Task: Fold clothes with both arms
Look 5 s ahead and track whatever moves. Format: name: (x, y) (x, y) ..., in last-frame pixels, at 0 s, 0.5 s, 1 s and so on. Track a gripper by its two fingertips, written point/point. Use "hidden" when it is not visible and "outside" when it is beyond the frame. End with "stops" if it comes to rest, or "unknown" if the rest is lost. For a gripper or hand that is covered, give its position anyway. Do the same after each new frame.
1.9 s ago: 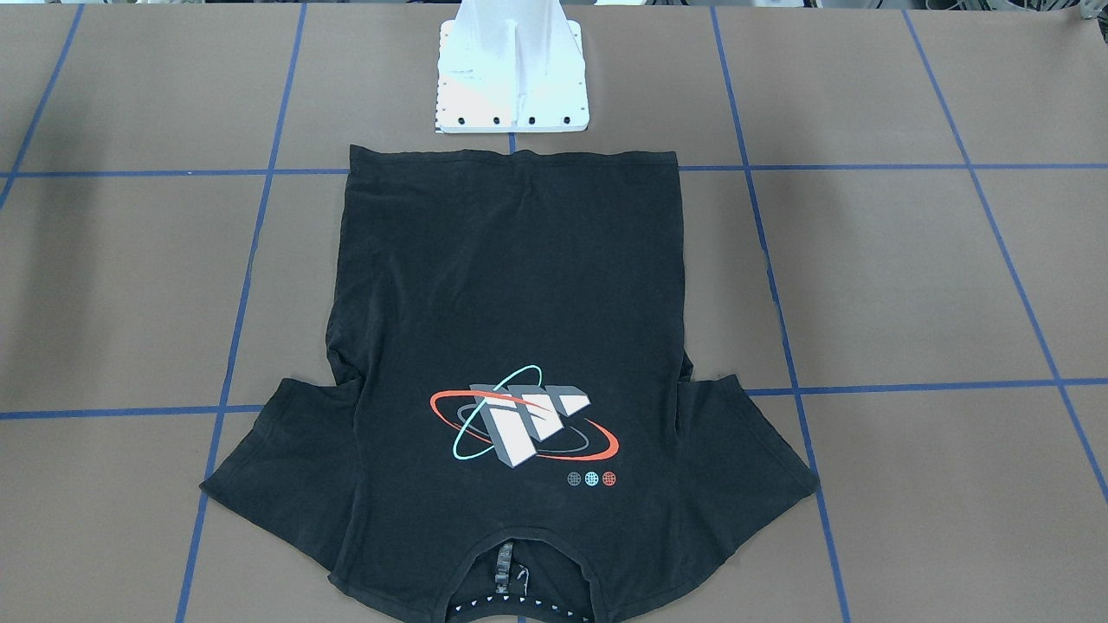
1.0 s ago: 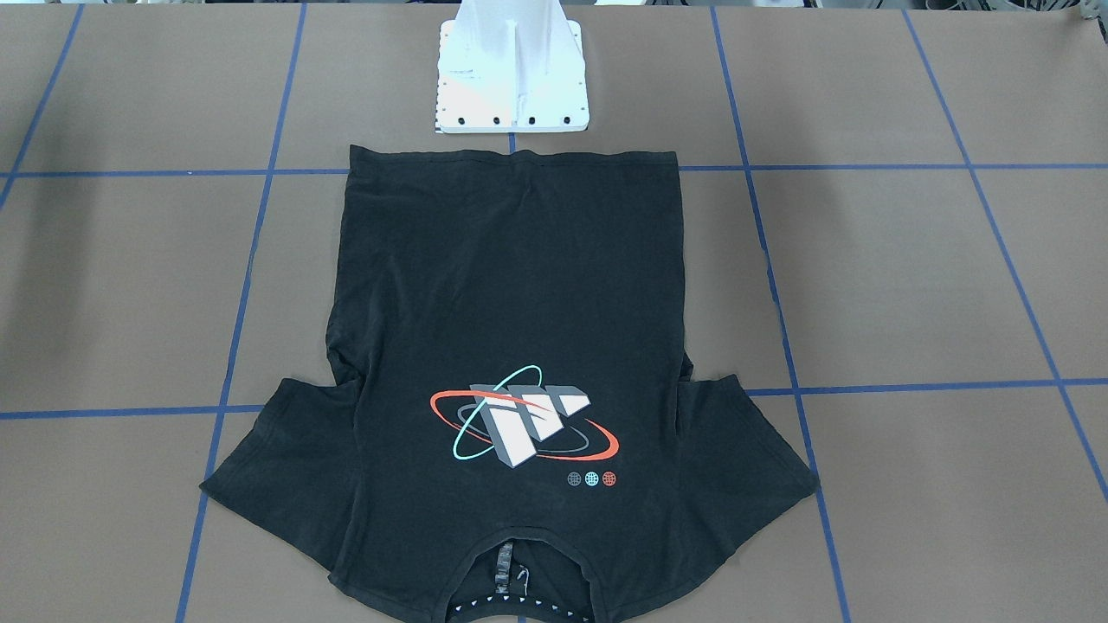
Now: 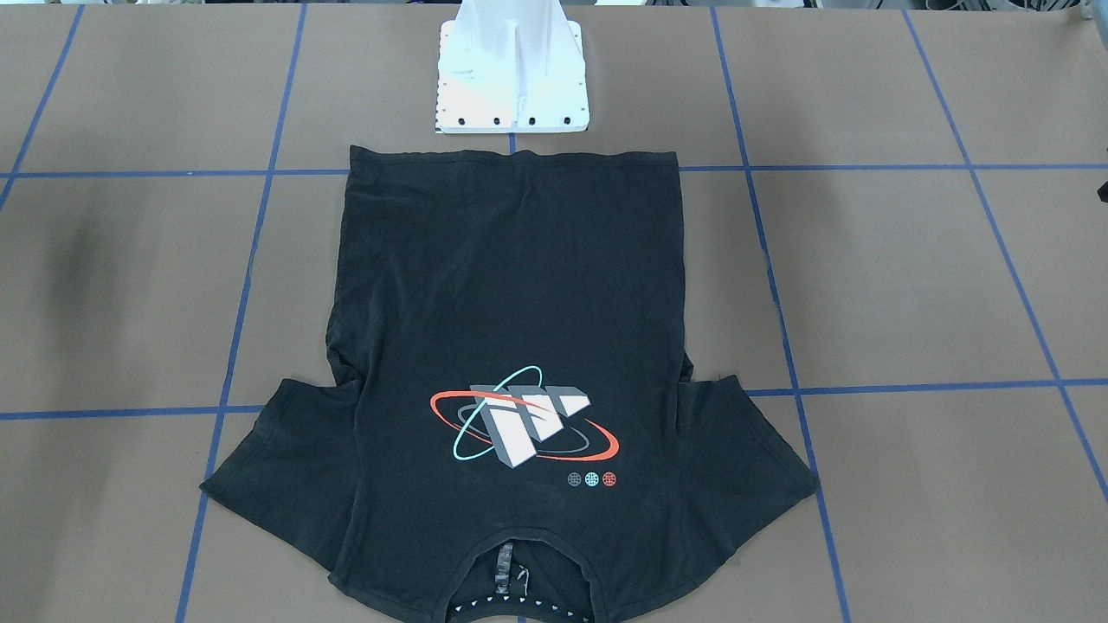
robot's left gripper: outside/(1103, 201) outside/(1093, 201) outside/(1080, 203) outside/(1079, 204) outside/(1079, 204) outside/(1079, 204) outside/(1079, 205) outside/(1079, 205) outside/(1077, 206) (1058, 283)/(994, 250) (922, 390)/(860, 359)
robot's right gripper: outside (126, 441)/(63, 443) (211, 473)/(159, 485) (228, 478)/(180, 492) (220, 485)/(194, 492) (214, 489)/(213, 489) (325, 457)/(325, 457) (425, 449)/(425, 449) (455, 464)/(454, 464) (488, 452)/(435, 455) (449, 373)/(385, 380)

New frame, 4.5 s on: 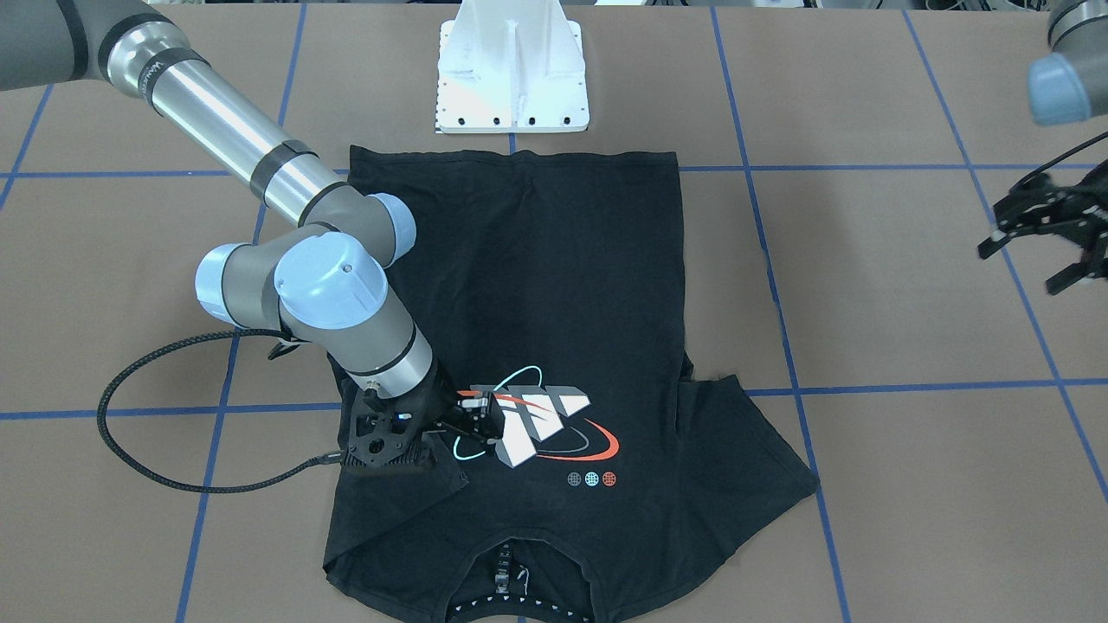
robot's left gripper: (1051, 287)/(987, 253) (918, 397)/(856, 366) (861, 479)/(803, 456) (831, 491)/(787, 476) (836, 499)/(801, 489) (834, 498)/(802, 488) (829, 496)/(800, 487) (827, 494)/(800, 486) (824, 493)/(802, 486) (795, 479)/(795, 479) (731, 440)/(731, 440)
robot's right gripper: (488, 449)/(434, 452) (446, 370)/(382, 376) (410, 341)/(347, 347) (403, 339)/(341, 345) (402, 341)/(339, 346) (401, 343)/(339, 348) (402, 343)/(339, 348) (401, 344)/(339, 349) (401, 344)/(339, 349) (393, 344)/(331, 349) (348, 340)/(286, 343)

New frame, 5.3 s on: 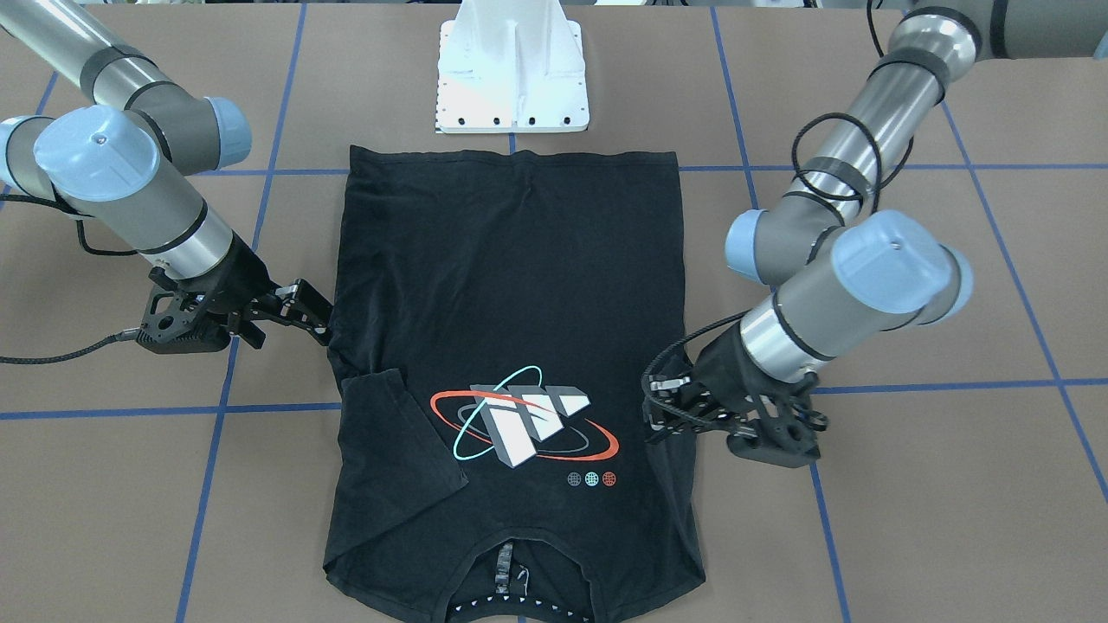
robot's left gripper: (654, 435)/(654, 435) (617, 462)/(617, 462) (613, 459)/(591, 455) (650, 393)/(589, 375) (699, 311)/(644, 283) (721, 281)/(668, 251) (722, 268)/(669, 234) (724, 264)/(672, 230) (726, 265)/(674, 231) (732, 270)/(680, 237) (751, 276)/(699, 251)
robot's right gripper: (328, 340)/(266, 343) (320, 343)/(259, 345) (313, 341)/(252, 342) (325, 300)/(273, 291) (340, 234)/(303, 214) (351, 179)/(316, 159) (361, 155)/(326, 138) (368, 152)/(336, 137) (370, 152)/(347, 141) (365, 152)/(353, 147) (360, 147)/(360, 147)

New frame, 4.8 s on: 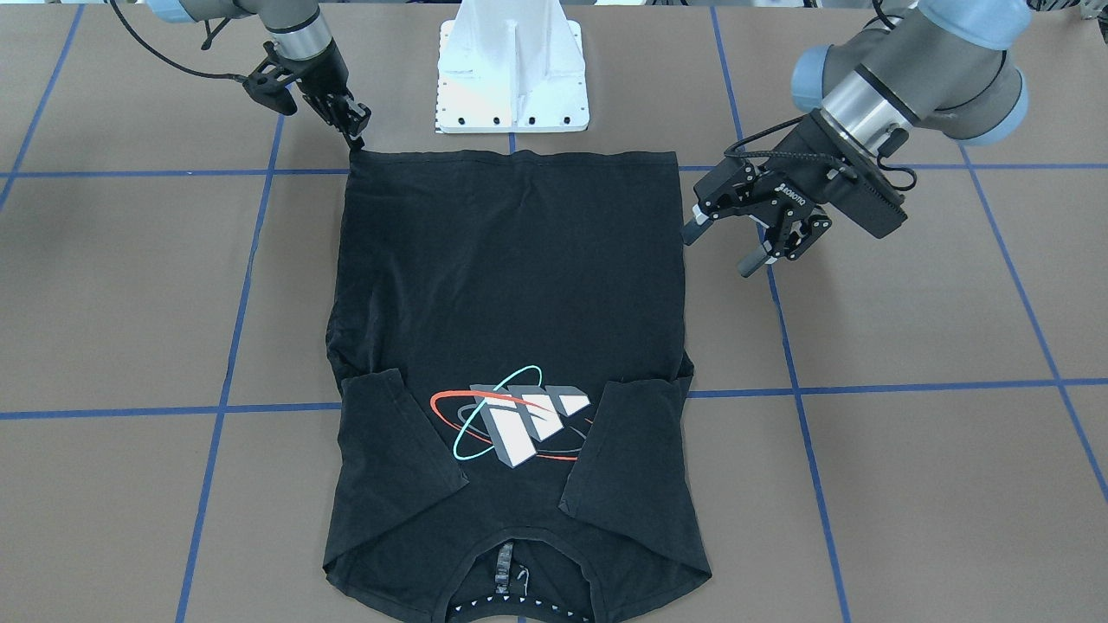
black printed T-shirt: (512, 384) (512, 384) (512, 383) (512, 382) (512, 382) (512, 382) (512, 382) (512, 382) (508, 370) (503, 356) (501, 350)
robot's left gripper: (737, 273)/(684, 242) (764, 261)/(716, 249) (723, 213)/(684, 215) (684, 169)/(652, 178) (688, 157)/(661, 167) (682, 154)/(656, 164) (676, 152)/(654, 161) (660, 156)/(660, 156) (654, 144)/(654, 144) (637, 110)/(637, 110) (621, 71)/(621, 71)
robot's right gripper: (359, 150)/(359, 150) (363, 141)/(362, 141) (363, 138)/(363, 138) (363, 135)/(363, 135) (360, 136)/(360, 136) (358, 137)/(357, 137) (357, 137)/(357, 137) (357, 137)/(356, 137) (354, 136)/(354, 136) (331, 119)/(330, 118) (318, 98)/(318, 98)

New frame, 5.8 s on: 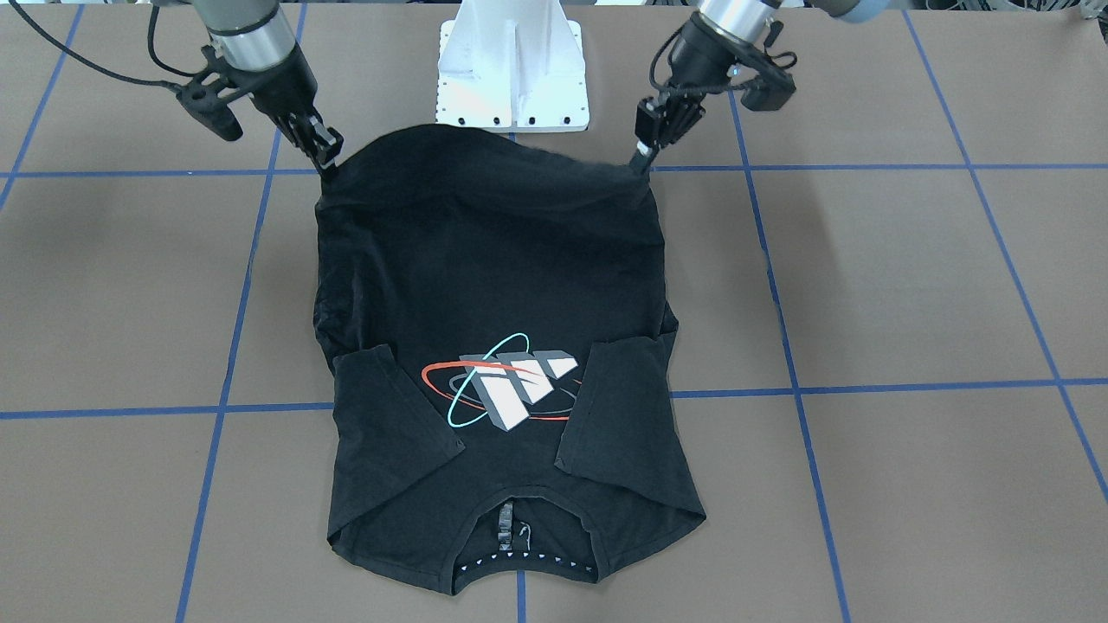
black printed T-shirt: (502, 360) (508, 385) (513, 409) (516, 426) (516, 433) (516, 433) (516, 433) (516, 433) (516, 433) (516, 433) (511, 424)
robot's left gripper: (633, 162)/(633, 162) (695, 290)/(695, 290) (736, 380)/(736, 380) (740, 464)/(739, 464) (743, 483)/(725, 497) (743, 476)/(720, 493) (744, 472)/(721, 489) (744, 471)/(721, 488) (754, 463)/(732, 479) (757, 461)/(735, 476) (764, 458)/(742, 474)
robot's right gripper: (330, 176)/(330, 176) (299, 297)/(298, 297) (279, 393)/(279, 393) (303, 454)/(303, 454) (327, 478)/(305, 457) (350, 434)/(313, 397) (349, 341)/(320, 312) (339, 330)/(315, 306) (353, 324)/(330, 301) (349, 320)/(337, 308) (338, 308)/(337, 307)

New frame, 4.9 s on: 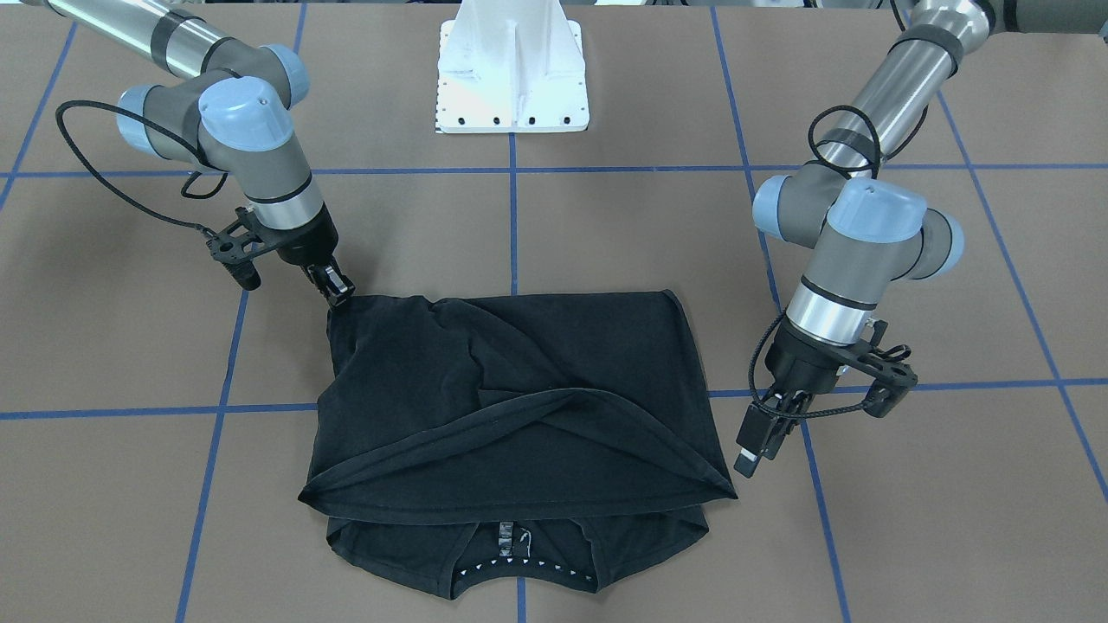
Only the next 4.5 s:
black printed T-shirt: (516, 433) (476, 366) (439, 303) (432, 286) (426, 272) (426, 272) (432, 280) (460, 315) (487, 350) (500, 367)
robot's left gripper: (763, 459)/(741, 475) (757, 449)/(735, 463) (732, 420)/(709, 431) (694, 353)/(668, 361) (648, 269)/(623, 276) (616, 242)/(591, 250) (612, 246)/(590, 253) (617, 272)/(616, 273) (648, 411)/(647, 411) (621, 517)/(617, 518)
robot's right gripper: (341, 310)/(340, 309) (313, 238)/(312, 237) (349, 115)/(348, 114) (367, 81)/(350, 66) (360, 120)/(322, 86) (355, 162)/(315, 129) (352, 167)/(312, 134) (346, 171)/(307, 138) (339, 176)/(302, 141) (357, 194)/(319, 161)

